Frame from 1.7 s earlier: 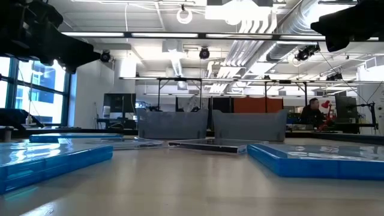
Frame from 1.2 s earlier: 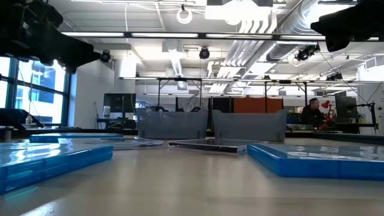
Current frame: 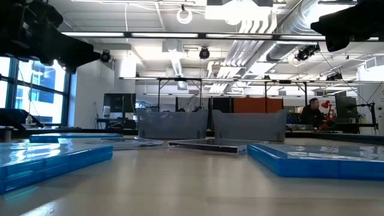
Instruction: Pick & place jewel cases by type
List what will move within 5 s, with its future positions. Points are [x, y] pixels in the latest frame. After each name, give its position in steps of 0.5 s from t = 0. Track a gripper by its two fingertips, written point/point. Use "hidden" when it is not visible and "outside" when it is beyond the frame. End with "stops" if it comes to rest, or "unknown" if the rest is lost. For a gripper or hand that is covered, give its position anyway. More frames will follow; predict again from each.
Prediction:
robot's left gripper: [100, 58]/[93, 52] [100, 58]/[93, 51] [101, 48]/[95, 40] [100, 45]/[93, 33] [102, 46]/[98, 35] [112, 64]/[112, 61] [111, 89]/[112, 85] [101, 114]/[104, 113] [85, 125]/[87, 125] [96, 122]/[98, 119] [95, 129]/[99, 126]
robot's right gripper: [319, 19]/[312, 25] [319, 19]/[312, 25] [319, 19]/[312, 25] [311, 25]/[307, 28] [312, 2]/[307, 8] [283, 24]/[281, 28] [219, 57]/[218, 61] [151, 110]/[152, 112] [126, 128]/[131, 127] [135, 131]/[142, 131] [121, 116]/[128, 115]

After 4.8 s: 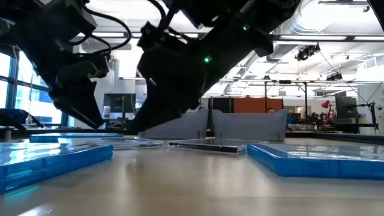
clear jewel case with black tray: [123, 143] [123, 143] [123, 144] [124, 145] [123, 140] [135, 126] [147, 112] [150, 123] [155, 128] [164, 120] [169, 118]
clear jewel case with black tray: [217, 145] [217, 145] [219, 145] [223, 145] [230, 145] [233, 145] [236, 145] [236, 145] [238, 145] [242, 145] [243, 145]
robot's left gripper: [97, 127]/[101, 125] [95, 132]/[100, 128] [102, 142]/[108, 138] [100, 142]/[107, 135] [102, 126]/[108, 118] [121, 97]/[126, 89] [138, 82]/[140, 74] [135, 109]/[140, 106] [139, 116]/[144, 113] [157, 104]/[161, 100] [172, 85]/[175, 82]
robot's right gripper: [128, 126]/[134, 124] [131, 132]/[137, 131] [142, 144]/[152, 143] [155, 150]/[165, 148] [163, 154]/[174, 151] [165, 154]/[176, 151] [162, 146]/[174, 142] [161, 143]/[174, 139] [162, 142]/[174, 138] [161, 138]/[174, 135] [167, 130]/[180, 126]

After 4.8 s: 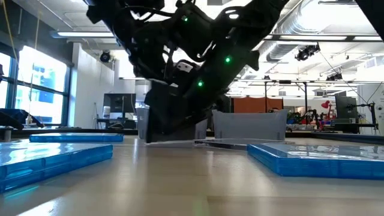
clear jewel case with black tray: [170, 113] [167, 125] [166, 127] [163, 141] [162, 141] [155, 144] [150, 145] [149, 145] [150, 145] [151, 145] [155, 145]
clear jewel case with black tray: [243, 145] [243, 145] [243, 145] [243, 145] [246, 145] [253, 144] stops
robot's left gripper: [171, 87]/[173, 82] [168, 95]/[172, 92] [162, 92]/[167, 89] [119, 117]/[126, 114] [145, 125]/[148, 123] [121, 139]/[119, 135] [117, 119]/[103, 119] [121, 123]/[104, 131] [121, 135]/[106, 142] [124, 132]/[113, 140] [129, 123]/[113, 134]
robot's right gripper: [166, 132]/[179, 128] [166, 130]/[179, 127] [166, 130]/[179, 126] [167, 129]/[179, 126] [157, 136]/[167, 132] [179, 87]/[184, 86] [204, 90]/[202, 90] [206, 114]/[202, 107] [199, 116]/[195, 112] [200, 115]/[192, 115] [214, 144]/[202, 141]

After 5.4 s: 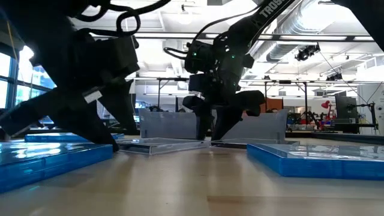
clear jewel case with black tray: [159, 145] [163, 139] [166, 131] [169, 121] [173, 112] [178, 108] [184, 106] [182, 114] [160, 154] stops
robot's left gripper: [135, 136]/[119, 153] [148, 128]/[135, 144] [165, 97]/[152, 110] [166, 84]/[154, 98] [172, 89]/[160, 97] [186, 76]/[179, 82] [193, 69]/[190, 73] [200, 68]/[196, 71] [192, 51]/[188, 51] [116, 81]/[105, 81] [97, 138]/[81, 145]
robot's right gripper: [211, 144]/[198, 142] [210, 152]/[195, 150] [210, 152]/[195, 151] [209, 151]/[194, 150] [205, 148]/[190, 148] [204, 147]/[189, 147] [196, 137]/[180, 139] [191, 132]/[176, 133] [190, 136]/[175, 136] [196, 147]/[181, 141] [214, 118]/[203, 114]

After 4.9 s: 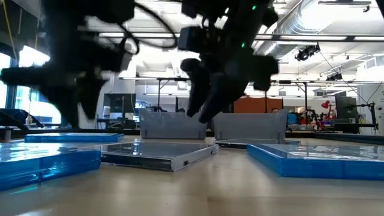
clear jewel case with black tray: [160, 154] [160, 154] [160, 154] [161, 154] [162, 155] [165, 155] [171, 148] [184, 139] [197, 134] [195, 130] [193, 117]
blue plastic disc case: [324, 160] [324, 160] [324, 160] [324, 160] [324, 160] [326, 160] [332, 161] [334, 162] [338, 163] stops
robot's left gripper: [91, 122]/[78, 129] [113, 138]/[97, 137] [107, 141]/[110, 131] [115, 158]/[127, 149] [116, 161]/[132, 150] [125, 152]/[140, 138] [142, 139]/[156, 121] [154, 120]/[167, 100] [171, 104]/[184, 82] [174, 105]/[187, 87] [183, 97]/[194, 82]
robot's right gripper: [202, 119]/[191, 114] [232, 117]/[217, 108] [220, 136]/[207, 118] [218, 156]/[200, 133] [227, 162]/[202, 136] [217, 152]/[197, 127] [225, 133]/[207, 104] [239, 134]/[221, 106] [241, 140]/[220, 112] [234, 133]/[215, 107] [226, 116]/[214, 97]

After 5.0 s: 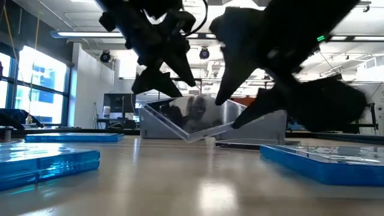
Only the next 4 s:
clear jewel case with black tray: [193, 116] [193, 101] [170, 91] [169, 99] [175, 108] [174, 130] stops
robot's left gripper: [184, 96]/[194, 82] [184, 83]/[192, 73] [165, 89]/[171, 83] [164, 105]/[170, 101] [172, 103]/[178, 100] [178, 92]/[183, 89] [174, 34]/[176, 24] [167, 30]/[167, 23] [193, 86]/[199, 74]
robot's right gripper: [225, 116]/[213, 97] [212, 106]/[204, 93] [186, 90]/[184, 80] [184, 94]/[182, 87] [190, 98]/[189, 92] [197, 91]/[195, 82] [220, 38]/[217, 33] [298, 66]/[289, 65] [327, 134]/[314, 127]

